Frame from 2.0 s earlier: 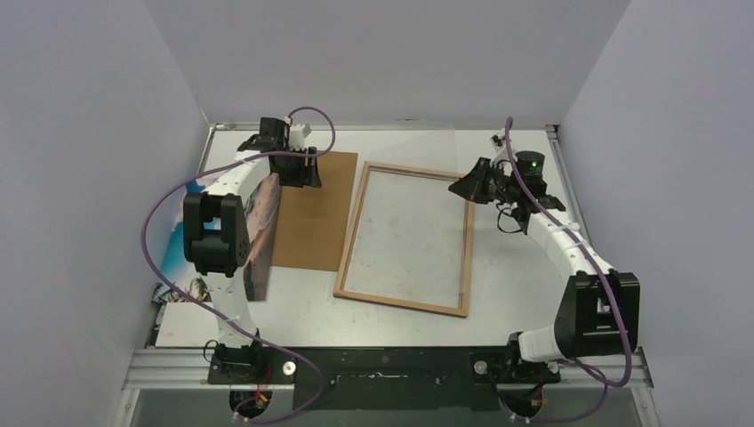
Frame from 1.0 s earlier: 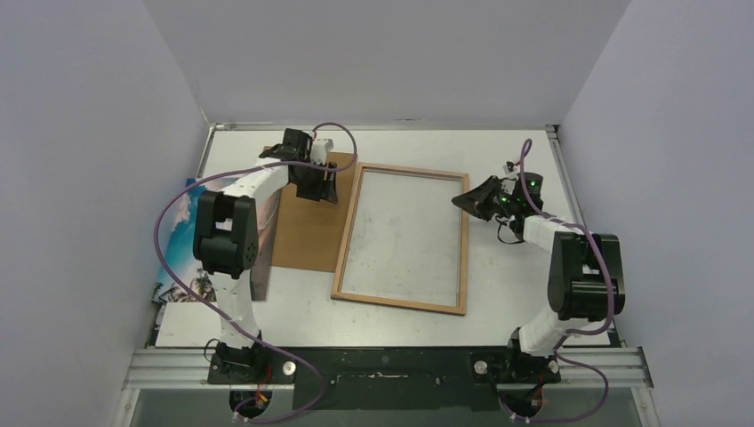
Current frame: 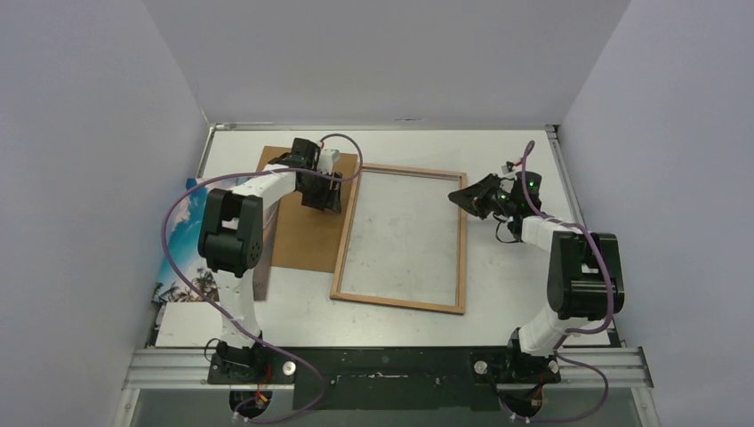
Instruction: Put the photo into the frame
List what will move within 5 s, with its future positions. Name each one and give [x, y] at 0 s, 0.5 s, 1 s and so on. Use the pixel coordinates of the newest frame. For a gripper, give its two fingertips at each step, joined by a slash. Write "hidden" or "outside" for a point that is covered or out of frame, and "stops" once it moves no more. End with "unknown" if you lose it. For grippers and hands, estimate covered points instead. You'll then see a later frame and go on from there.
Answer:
robot's right gripper: [449, 195]/[450, 198] [448, 206]/[452, 211] [443, 212]/[445, 214] [447, 196]/[448, 198] [440, 184]/[440, 186] [437, 213]/[438, 215] [441, 218]/[442, 219] [442, 219]/[443, 220] [441, 221]/[442, 222] stops

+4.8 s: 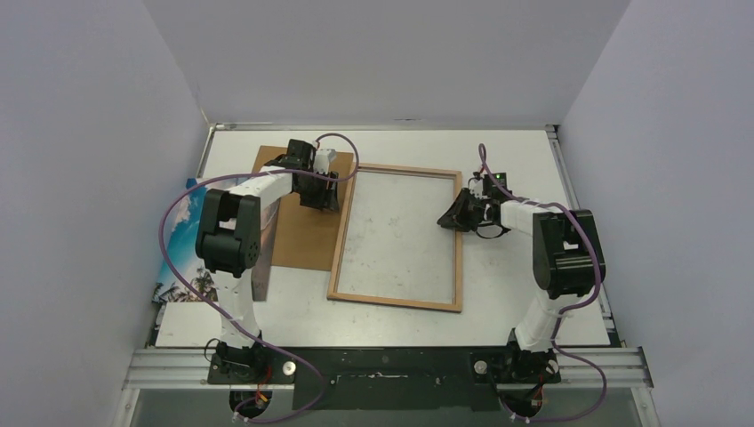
robot's right gripper: [438, 223]/[442, 225] [436, 221]/[448, 227] [437, 220]/[452, 225] [441, 217]/[459, 219] [437, 222]/[454, 223] [450, 213]/[460, 214] [441, 214]/[450, 216] [452, 208]/[463, 210] [455, 213]/[465, 216] [452, 218]/[462, 221] [446, 217]/[456, 220]

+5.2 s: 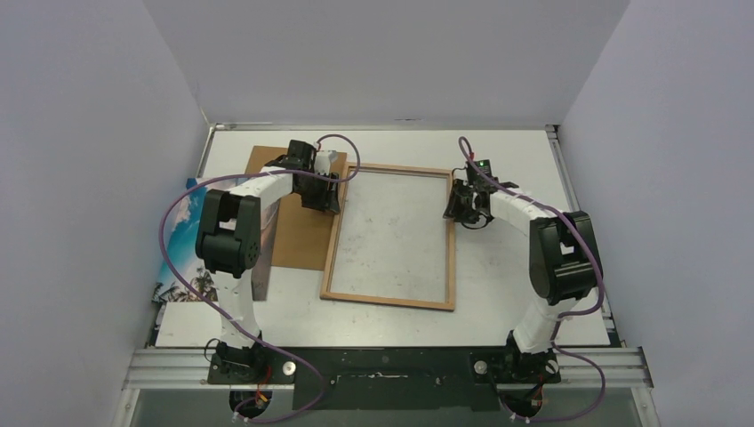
robot's right gripper: [444, 217]/[454, 220] [426, 216]/[436, 220] [432, 215]/[442, 218] [436, 215]/[446, 219] [435, 215]/[444, 219] [434, 216]/[442, 220] [438, 215]/[446, 219] [434, 215]/[443, 219] [432, 215]/[441, 219] [415, 213]/[423, 218] [408, 195]/[421, 201]

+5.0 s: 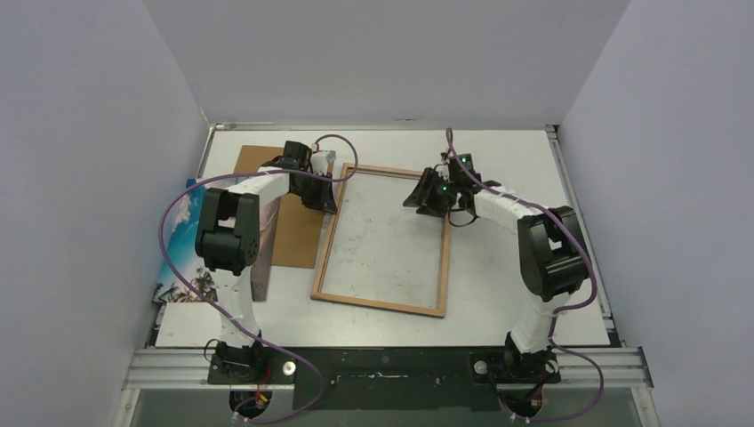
robot's right gripper: [406, 202]/[418, 208] [430, 176]/[449, 182] [432, 183]/[449, 188] [430, 182]/[447, 187] [428, 185]/[444, 188] [429, 189]/[444, 190] [414, 201]/[424, 200] [430, 177]/[436, 177] [429, 188]/[433, 188] [424, 187]/[429, 187] [394, 182]/[399, 182]

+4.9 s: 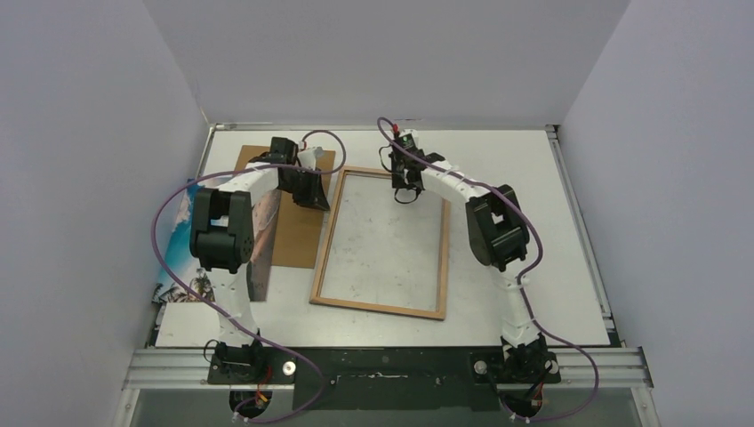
wooden picture frame: [386, 241] [386, 241] [386, 241] [386, 241] [386, 240] [386, 240] [384, 238] [384, 238] [379, 229] [378, 212] [374, 209]
clear glass pane: [386, 241] [386, 241] [386, 241] [386, 241] [386, 240] [386, 240] [384, 238] [384, 238] [379, 229] [378, 212] [374, 209]
robot's left gripper: [327, 208]/[330, 208] [326, 207]/[329, 207] [326, 209]/[336, 208] [328, 213]/[336, 213] [329, 213]/[336, 213] [330, 213]/[335, 214] [328, 213]/[337, 213] [330, 211]/[334, 211] [327, 199]/[331, 199] [343, 153]/[347, 156] [357, 133]/[361, 138]
robot's right gripper: [397, 183]/[402, 183] [390, 182]/[394, 182] [411, 189]/[430, 189] [438, 230]/[454, 230] [443, 228]/[449, 229] [442, 196]/[455, 199] [443, 191]/[448, 192] [439, 178]/[444, 178] [445, 209]/[459, 213] [447, 192]/[461, 199] [465, 172]/[479, 181]

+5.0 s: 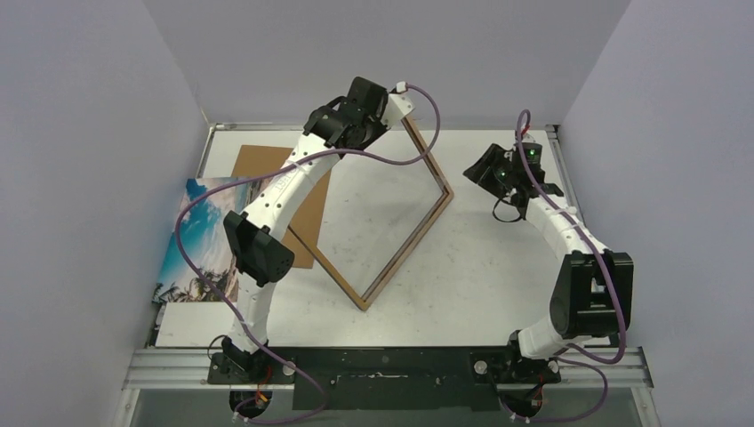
wooden picture frame: [373, 209] [372, 210] [372, 210] [373, 212] [359, 211] [383, 232] [393, 232] stops
clear glass pane: [373, 209] [372, 210] [372, 210] [373, 212] [365, 208] [406, 189] [405, 180] [395, 163] [383, 146] [377, 146] [373, 153]
robot's left gripper: [357, 133]/[361, 138] [356, 136]/[359, 141] [356, 136]/[360, 141] [355, 140]/[359, 145] [323, 150]/[327, 153] [332, 197]/[336, 197] [331, 200]/[348, 198] [309, 146]/[327, 142] [331, 156]/[334, 155] [332, 154]/[332, 154] [331, 148]/[331, 148]
robot's right gripper: [466, 173]/[480, 182] [448, 197]/[462, 207] [425, 203]/[438, 211] [423, 204]/[427, 207] [426, 163]/[428, 164] [471, 119]/[474, 120] [467, 108]/[469, 109] [442, 94]/[442, 95] [434, 102]/[434, 103] [433, 119]/[436, 124] [418, 159]/[421, 165]

